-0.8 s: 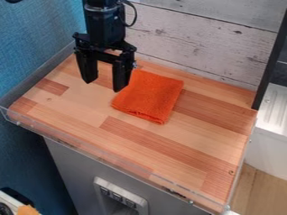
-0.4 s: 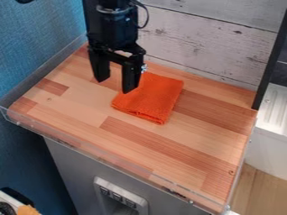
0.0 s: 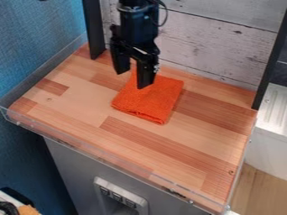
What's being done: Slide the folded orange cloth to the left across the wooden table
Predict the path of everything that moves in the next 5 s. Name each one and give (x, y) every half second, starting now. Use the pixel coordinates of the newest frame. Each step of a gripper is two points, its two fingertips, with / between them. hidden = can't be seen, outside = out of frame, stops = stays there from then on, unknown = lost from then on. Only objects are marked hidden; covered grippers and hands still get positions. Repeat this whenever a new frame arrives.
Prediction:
folded orange cloth: (148, 95) (148, 95) (148, 95) (148, 95) (148, 95) (148, 95) (138, 95) (116, 96) (96, 95) (81, 96) (75, 97)
black robot gripper: (123, 72)/(143, 87) (134, 68)/(149, 81) (144, 63)/(155, 75) (147, 68)/(155, 78) (146, 78)/(151, 86) (144, 89)/(147, 94) (134, 97)/(136, 100) (111, 100)/(114, 102) (91, 101)/(94, 102) (73, 98)/(80, 99) (59, 89)/(75, 93)

